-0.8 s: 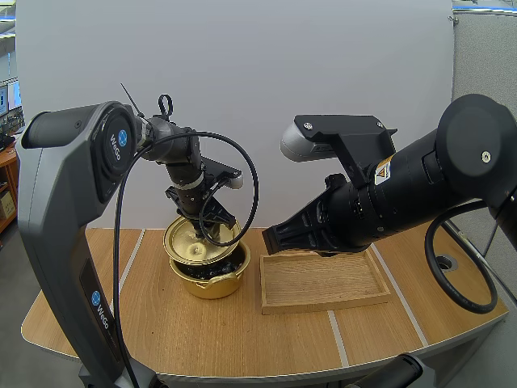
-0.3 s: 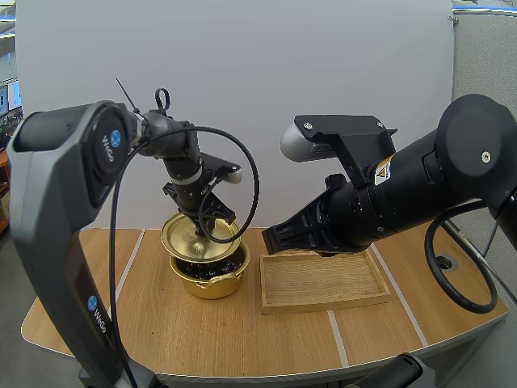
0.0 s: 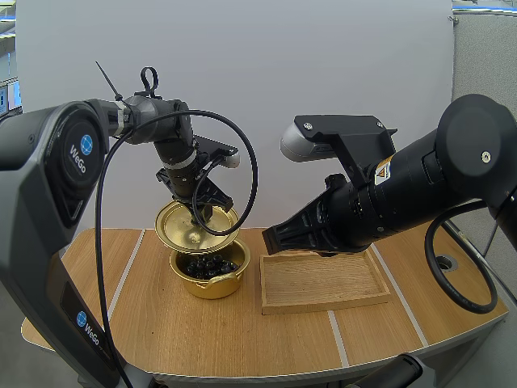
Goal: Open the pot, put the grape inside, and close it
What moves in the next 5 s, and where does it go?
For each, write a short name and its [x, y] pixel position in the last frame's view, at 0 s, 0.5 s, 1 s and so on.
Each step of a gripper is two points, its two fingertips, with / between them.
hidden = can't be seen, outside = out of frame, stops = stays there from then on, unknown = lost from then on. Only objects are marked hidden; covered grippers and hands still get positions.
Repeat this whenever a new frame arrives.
gold pot lid: [197, 226] [205, 242] [209, 252] stops
left gripper: [195, 221]/[206, 218] [203, 238]/[214, 234] [206, 248]/[218, 245] [210, 237]/[223, 238] [199, 195]/[218, 190] [175, 163]/[190, 141] [160, 221]/[146, 167] [148, 253]/[109, 190] [149, 260]/[76, 211] [177, 275]/[120, 220] [194, 301]/[147, 250]
right gripper: [267, 242]/[315, 226] [267, 242]/[315, 226] [267, 242]/[315, 226] [267, 242]/[315, 226] [267, 242]/[315, 226] [278, 238]/[325, 218] [300, 239]/[336, 214] [311, 242]/[345, 208] [312, 258]/[354, 218] [307, 284]/[359, 248] [302, 310]/[363, 274]

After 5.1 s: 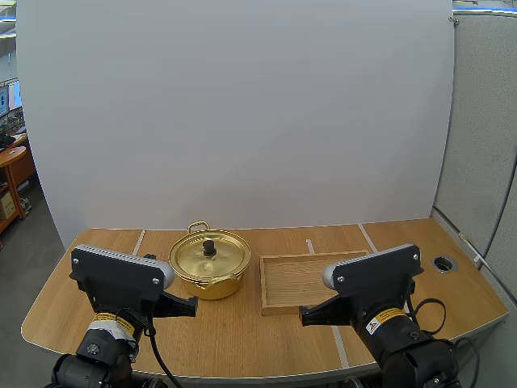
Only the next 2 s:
left gripper: [196, 307]/[150, 257] [197, 316]/[145, 271] stops

